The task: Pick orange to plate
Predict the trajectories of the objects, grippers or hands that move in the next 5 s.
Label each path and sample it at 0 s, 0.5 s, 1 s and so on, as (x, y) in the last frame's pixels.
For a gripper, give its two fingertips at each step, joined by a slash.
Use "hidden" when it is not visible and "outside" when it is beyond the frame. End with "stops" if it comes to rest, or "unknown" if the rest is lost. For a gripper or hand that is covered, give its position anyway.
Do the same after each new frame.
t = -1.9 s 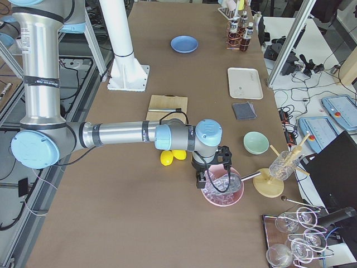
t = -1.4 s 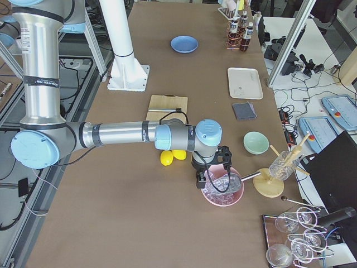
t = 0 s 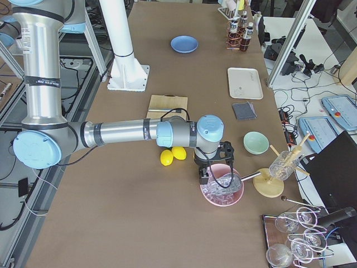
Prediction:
blue plate: (184, 44) (184, 44) (184, 44) (184, 44) (184, 44) (184, 44) (185, 44) (189, 46) (197, 64) (200, 71) (201, 76)
robot's left gripper: outside outside/(198, 0) (198, 17)/(196, 19) (192, 32)/(191, 35) (189, 36)/(188, 39) (188, 38)/(187, 40) (188, 39)/(188, 39) (192, 38)/(191, 38) (199, 54)/(199, 54) (200, 68)/(200, 68) (201, 64)/(201, 66)
robot's right gripper: (199, 161)/(201, 181) (204, 151)/(208, 169) (206, 139)/(209, 156) (205, 135)/(208, 151) stops

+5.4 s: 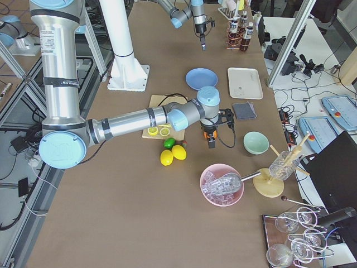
orange: (210, 134) (210, 134) (210, 134) (210, 134) (210, 131) (211, 127) (211, 117) (209, 92) (204, 80) (202, 79) (200, 78)
robot's left gripper: (205, 41)/(204, 43) (209, 6)/(206, 10) outside outside outside outside outside outside stops
robot's right gripper: (208, 129)/(211, 144) (210, 123)/(212, 137) (210, 124)/(212, 137) (211, 123)/(213, 135) (210, 128)/(212, 140) (209, 128)/(210, 140) (211, 114)/(212, 123) (208, 88)/(206, 96) (203, 77)/(200, 84) (200, 76)/(197, 83) (203, 74)/(200, 82)

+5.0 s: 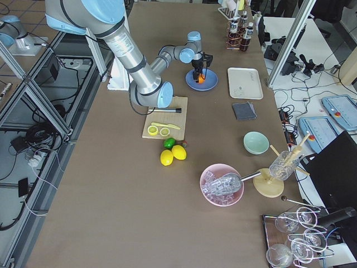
robot's right gripper: (202, 74)/(199, 82) (215, 76)/(213, 84) (222, 95)/(223, 105) (217, 128)/(223, 141) (199, 165)/(206, 182) (183, 185)/(187, 205) (186, 177)/(185, 198) (186, 175)/(185, 196) stops

